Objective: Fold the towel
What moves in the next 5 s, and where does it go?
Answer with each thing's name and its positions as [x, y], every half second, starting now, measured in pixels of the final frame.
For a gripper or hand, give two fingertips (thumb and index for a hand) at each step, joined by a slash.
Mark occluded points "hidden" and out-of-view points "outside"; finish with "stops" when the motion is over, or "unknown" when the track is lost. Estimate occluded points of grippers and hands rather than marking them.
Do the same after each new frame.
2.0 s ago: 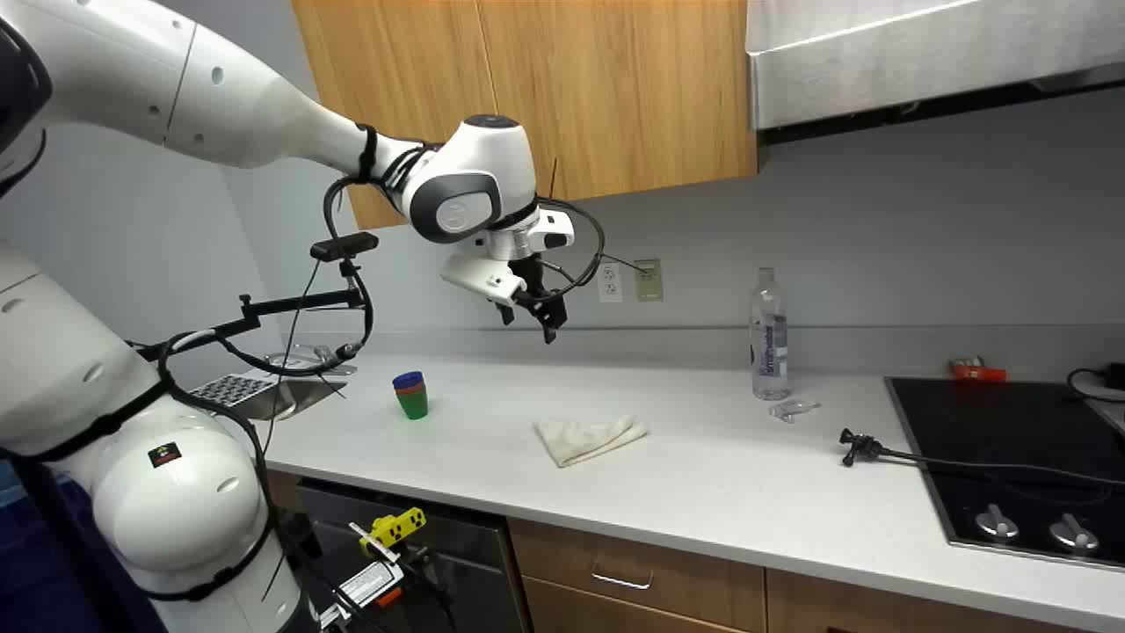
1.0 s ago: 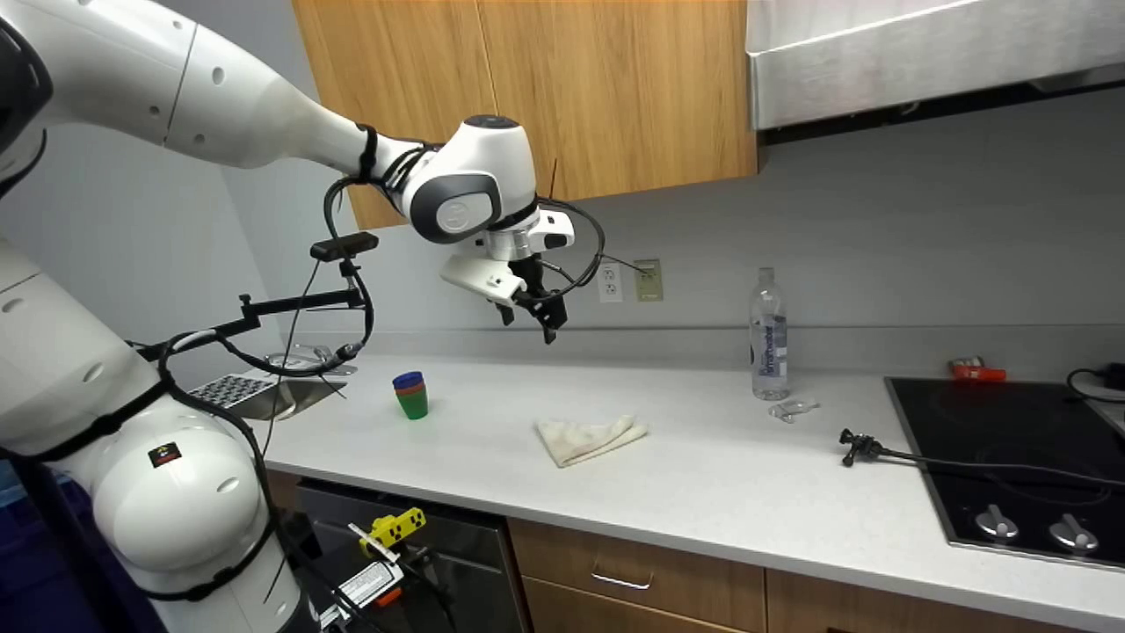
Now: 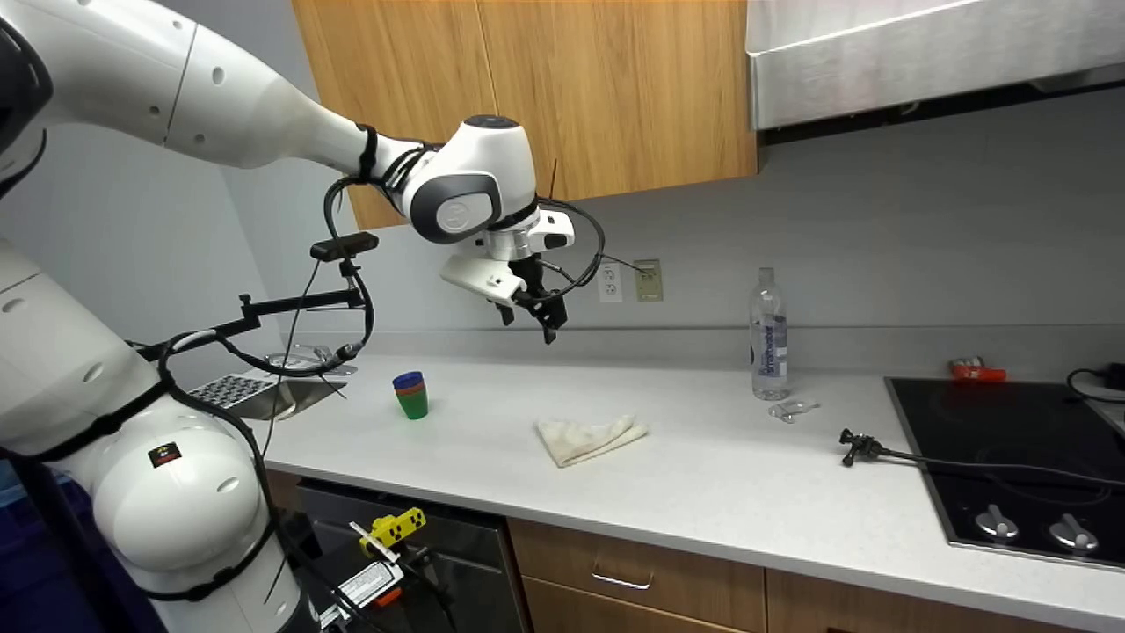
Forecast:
human hand: outside outside outside outside outside outside outside outside [9, 462]/[25, 478] [17, 463]/[39, 469] [24, 469]/[51, 458]
gripper: [550, 341]/[512, 324] [550, 341]/[512, 324] [547, 345]/[509, 329] [547, 351]/[509, 336] [540, 360]/[502, 345] [523, 383]/[483, 371] [505, 395]/[463, 387] [506, 394]/[465, 387] [525, 398]/[484, 401] [537, 405]/[499, 413] [538, 406]/[500, 413]

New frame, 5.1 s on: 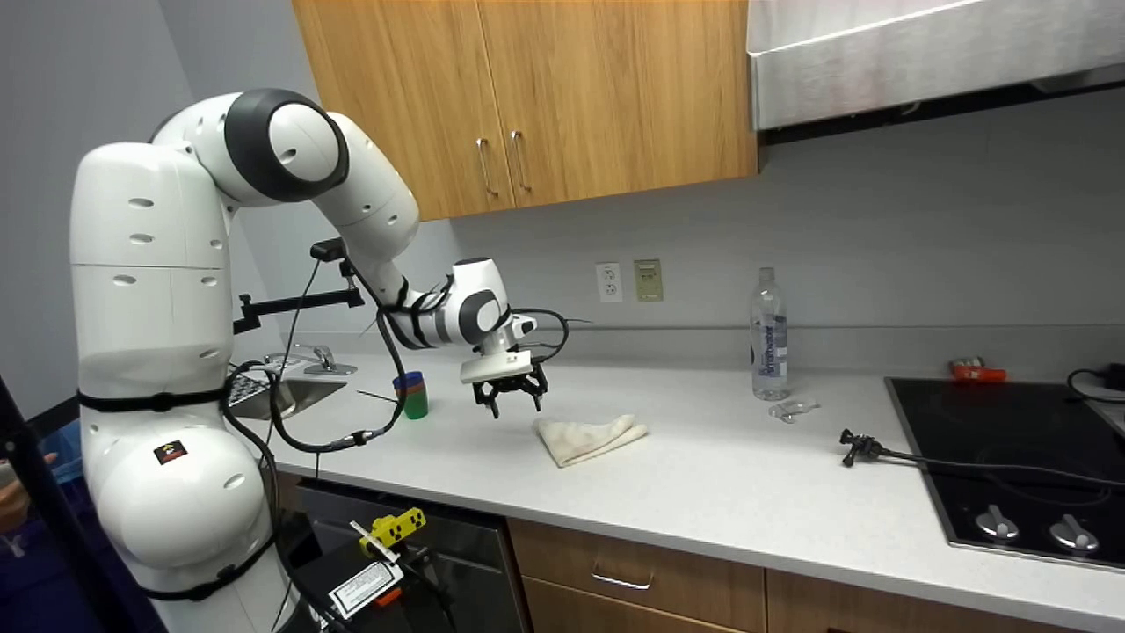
cream towel: [585, 440] [585, 440] [585, 440] [585, 440] [585, 440] [583, 438] [572, 436] [549, 435] stops
human hand: [26, 471]/[54, 455] [41, 468]/[80, 453] [79, 475]/[86, 492] [81, 479]/[92, 493] [83, 490]/[93, 500] [77, 483]/[87, 498] [63, 459]/[74, 484] [69, 467]/[76, 493] [73, 477]/[81, 492] [77, 482]/[88, 482] [81, 466]/[88, 482]
gripper: [538, 409]/[499, 416] [537, 419]/[498, 425] [543, 421]/[506, 427] [553, 425]/[516, 432] [560, 423]/[524, 430] [561, 429]/[541, 432] [527, 428]/[525, 428] [500, 412]/[499, 412] [531, 417]/[530, 417] [549, 427]/[547, 427] [549, 415]/[547, 415]

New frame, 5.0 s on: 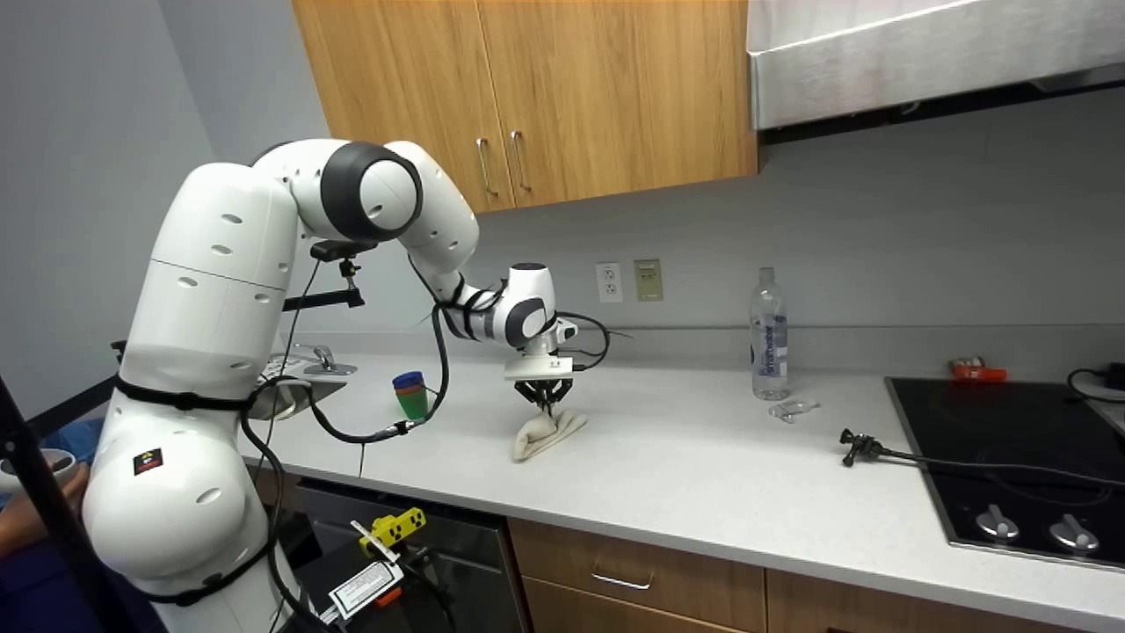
human hand: [81, 466]/[88, 482] [85, 451]/[78, 478] [54, 452]/[54, 482] [11, 466]/[28, 491] outside outside [9, 489]/[32, 503] [31, 501]/[63, 500] [59, 497]/[89, 495] [71, 471]/[76, 490] [47, 445]/[28, 482]
gripper: [549, 415]/[547, 415] [560, 411]/[548, 413] [577, 399]/[545, 410] [584, 372]/[555, 394] [553, 373]/[521, 390] [536, 364]/[500, 375] [541, 391]/[503, 396] [556, 408]/[518, 412] [572, 421]/[535, 426] [589, 411]/[552, 420] [583, 397]/[548, 407]

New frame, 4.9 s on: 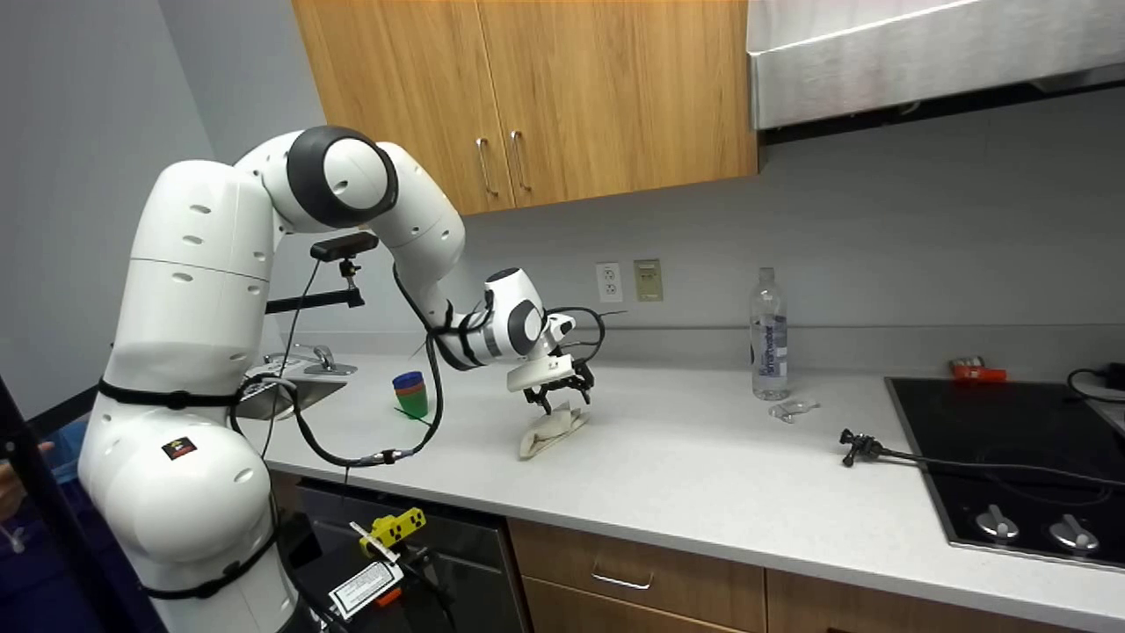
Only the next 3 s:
gripper: [587, 402]/[551, 411] [562, 374]/[527, 385] [519, 345]/[484, 358] [489, 326]/[453, 339] [473, 314]/[437, 330] stops

